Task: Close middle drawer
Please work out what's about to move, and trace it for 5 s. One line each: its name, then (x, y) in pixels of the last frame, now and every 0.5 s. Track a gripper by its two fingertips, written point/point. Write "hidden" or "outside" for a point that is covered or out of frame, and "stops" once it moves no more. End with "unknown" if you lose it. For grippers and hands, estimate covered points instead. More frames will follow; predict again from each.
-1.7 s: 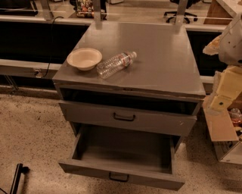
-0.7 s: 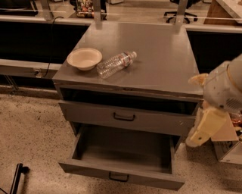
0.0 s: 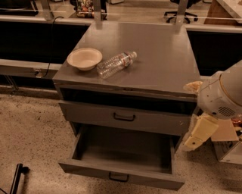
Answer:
gray drawer with black handle: (123, 155) (123, 155) (123, 155) (123, 155) (123, 155) (123, 155) (122, 156) (121, 160) (121, 163) stops
robot gripper: (184, 88)/(185, 149) (174, 110)/(175, 166) (163, 132)/(165, 183) (154, 150)/(158, 192) (149, 162)/(155, 192) (146, 173)/(151, 192) (144, 177)/(147, 190) (143, 184)/(143, 187) (142, 185)/(142, 188) (141, 185)/(141, 187) (139, 187)/(140, 188)

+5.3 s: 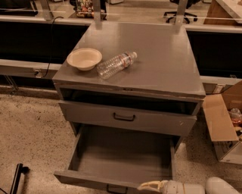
gray drawer with black handle: (121, 163) (121, 163) (121, 163) (121, 160) (123, 154) (124, 147) (124, 142) (125, 140) (126, 138) (126, 136) (126, 133)
robot gripper: (138, 188)/(139, 189) (141, 192)/(142, 192) outside outside (135, 192)/(136, 192) (135, 179)/(135, 181) (134, 174)/(134, 176) (135, 165)/(135, 167) (137, 160)/(137, 162) (138, 157)/(139, 159) (140, 154)/(140, 156)

